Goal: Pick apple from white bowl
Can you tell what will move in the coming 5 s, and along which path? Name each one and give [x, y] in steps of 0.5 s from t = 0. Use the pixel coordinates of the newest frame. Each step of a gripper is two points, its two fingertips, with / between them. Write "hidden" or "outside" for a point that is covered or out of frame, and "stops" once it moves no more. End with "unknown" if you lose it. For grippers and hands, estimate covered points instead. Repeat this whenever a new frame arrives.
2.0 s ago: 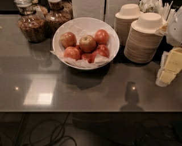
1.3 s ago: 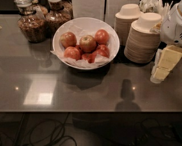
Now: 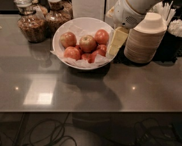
red-green apple: [88, 44] [88, 44] [88, 44] [88, 44] [88, 44] [88, 44] [88, 44] [88, 43] [87, 42] [87, 39] [87, 33]
robot gripper with yellow fingers: [109, 57]/[107, 15] [99, 47]/[98, 15] [94, 45]/[93, 14] [92, 48]/[91, 16] [90, 51]/[89, 20] [88, 53]/[88, 23] [88, 53]/[88, 25] [88, 54]/[88, 28] [88, 53]/[89, 32] [90, 49]/[90, 34] [92, 42]/[91, 30]

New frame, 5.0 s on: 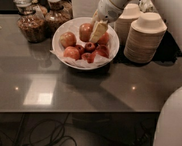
red-green apple: [87, 33] [87, 41] [87, 44] stops
robot gripper with yellow fingers: [92, 42]/[91, 30] [94, 30]/[92, 24] [94, 28]/[92, 25] [93, 29]/[92, 26] [94, 37]/[91, 22] [93, 45]/[89, 20] [90, 46]/[88, 25] [90, 47]/[87, 25] [90, 49]/[86, 26] [88, 53]/[85, 31] [86, 54]/[85, 35]

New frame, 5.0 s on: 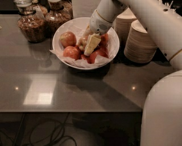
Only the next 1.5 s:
red-green apple: [86, 44] [87, 42] [87, 37] [88, 17]
robot gripper with yellow fingers: [86, 54]/[85, 35] [86, 52]/[85, 35] [88, 47]/[86, 29] [88, 29]/[87, 12]

